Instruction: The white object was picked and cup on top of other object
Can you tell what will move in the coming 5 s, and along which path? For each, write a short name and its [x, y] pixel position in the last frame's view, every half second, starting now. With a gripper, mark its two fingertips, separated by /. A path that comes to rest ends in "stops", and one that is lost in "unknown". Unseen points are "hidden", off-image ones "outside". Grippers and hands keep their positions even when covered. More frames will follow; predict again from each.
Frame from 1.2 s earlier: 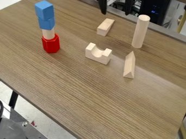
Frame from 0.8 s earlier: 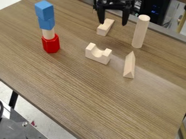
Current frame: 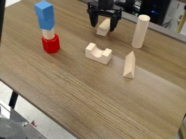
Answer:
slanted wooden bar block: [105, 27] [105, 27] [104, 26] [103, 26] [103, 25] [99, 16] [92, 25] [95, 44] [99, 43] [103, 40] [105, 38]
wooden arch block: [99, 54] [99, 54] [99, 54] [99, 54] [99, 54] [99, 54] [99, 54] [99, 54] [103, 51] [106, 50] [106, 50]
black robot gripper: [94, 27]/[112, 31] [93, 26]/[109, 31] [94, 28]/[108, 31] [95, 30]/[107, 32] [97, 30]/[110, 30] [95, 24]/[110, 19] [91, 37]/[103, 27] [96, 54]/[107, 44] [102, 53]/[112, 44] [107, 49]/[116, 40] [109, 48]/[118, 38]

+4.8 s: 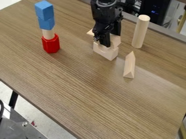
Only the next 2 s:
slanted wooden bar block: [105, 38] [105, 39] [106, 41] [105, 42] [105, 42]
black robot gripper: [108, 47]/[117, 37] [109, 49]/[118, 39] [110, 51]/[119, 41] [107, 53]/[119, 42] [105, 34]/[123, 24]

